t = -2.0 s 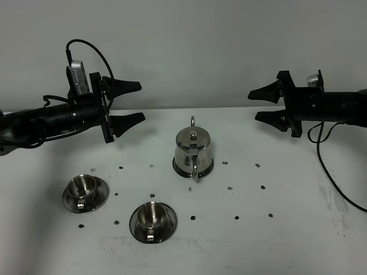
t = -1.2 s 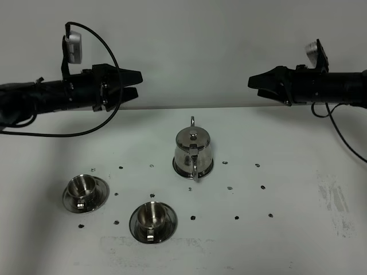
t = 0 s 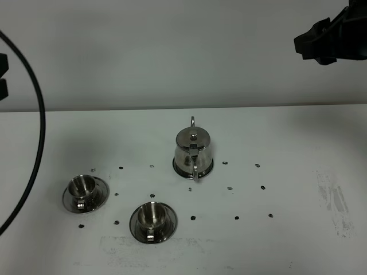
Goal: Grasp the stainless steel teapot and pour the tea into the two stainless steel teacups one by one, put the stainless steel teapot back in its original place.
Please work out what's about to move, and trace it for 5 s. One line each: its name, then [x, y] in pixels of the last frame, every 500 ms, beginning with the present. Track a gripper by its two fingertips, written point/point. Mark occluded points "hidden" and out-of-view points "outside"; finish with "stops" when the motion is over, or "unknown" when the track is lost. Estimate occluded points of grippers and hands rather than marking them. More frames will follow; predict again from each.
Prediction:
right gripper: [295, 45]/[303, 54] [285, 87]/[296, 93] [262, 102]/[276, 104] [258, 104]/[273, 105] [254, 109]/[269, 110] [250, 115]/[266, 115] [229, 130]/[245, 129] [195, 153]/[211, 149] [194, 134]/[217, 129] [189, 145]/[220, 142] [184, 147]/[220, 143]

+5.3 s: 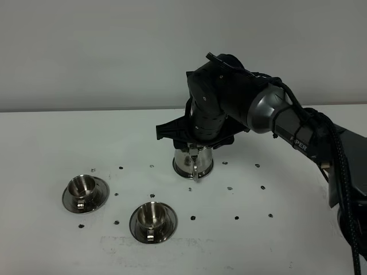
right gripper: [181, 148]/[220, 144] [179, 157]/[217, 152] [180, 160]/[216, 155] [191, 161]/[219, 154] [195, 167]/[220, 154] [200, 160]/[219, 150] [202, 157]/[218, 148] [204, 155]/[217, 147] [204, 161]/[214, 154] [206, 160]/[212, 155] [205, 160]/[209, 156]

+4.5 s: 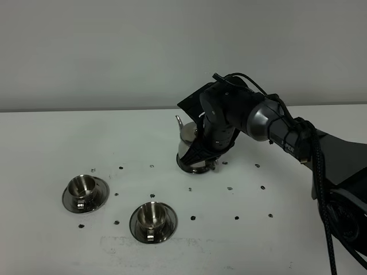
stainless steel teapot: [197, 146] [194, 147] [194, 144] [182, 125] [182, 134] [186, 177] [194, 190] [176, 174] [154, 162] [141, 158] [137, 162]
right gripper: [206, 160]/[212, 155] [205, 160]/[209, 156] [205, 157]/[209, 153] [198, 135]/[202, 132] [200, 146]/[204, 143] [209, 185]/[212, 180] [218, 192]/[219, 186] [199, 174]/[200, 168] [177, 160]/[178, 154] [164, 156]/[164, 151] [158, 159]/[159, 153]

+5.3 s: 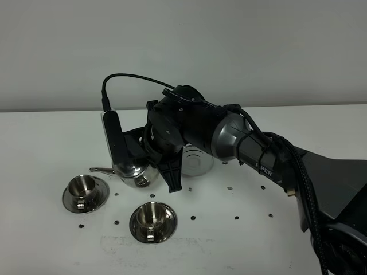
stainless steel teapot: [135, 166] [129, 161] [128, 156] [127, 158] [126, 160] [124, 160] [122, 158] [122, 155] [122, 153] stops
right gripper: [157, 162]/[157, 156] [150, 156]/[150, 150] [149, 151]/[149, 146] [147, 152]/[145, 146] [144, 152]/[142, 147] [140, 151]/[137, 146] [136, 147]/[133, 143] [136, 144]/[132, 139] [136, 142]/[132, 137] stops

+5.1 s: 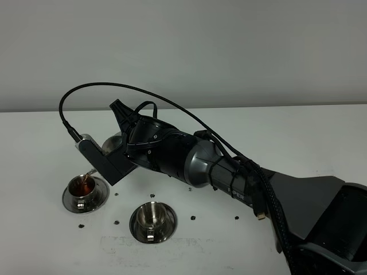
stainless steel teapot: [123, 151] [123, 151] [123, 150] [123, 150] [123, 150] [121, 151] [111, 154] [101, 157] [81, 174] [76, 197] [83, 208]
right gripper: [136, 140]/[133, 136] [136, 140]/[133, 135] [136, 140]/[133, 135] [136, 139]/[133, 135] [136, 139]/[133, 135] [135, 141]/[132, 136] [130, 148]/[128, 143] [124, 155]/[124, 149] [105, 178]/[107, 172] [99, 205]/[102, 200] [105, 216]/[108, 211]

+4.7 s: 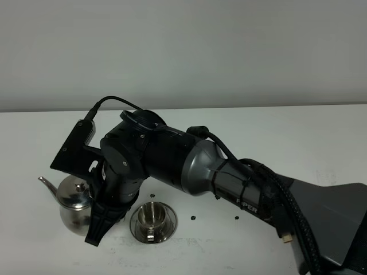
stainless steel teapot: [81, 205] [85, 210] [89, 215] [104, 203] [143, 201] [188, 208] [196, 208] [201, 207] [202, 205] [202, 199] [203, 198]
right gripper: [103, 213]/[106, 209] [106, 217]/[109, 213] [109, 221]/[112, 217] [126, 210]/[130, 206] [166, 208]/[170, 204] [211, 213]/[214, 208] [219, 209]/[221, 203] [223, 204]/[224, 199] [224, 200]/[224, 194] [224, 192]/[223, 187] [224, 191]/[222, 185]

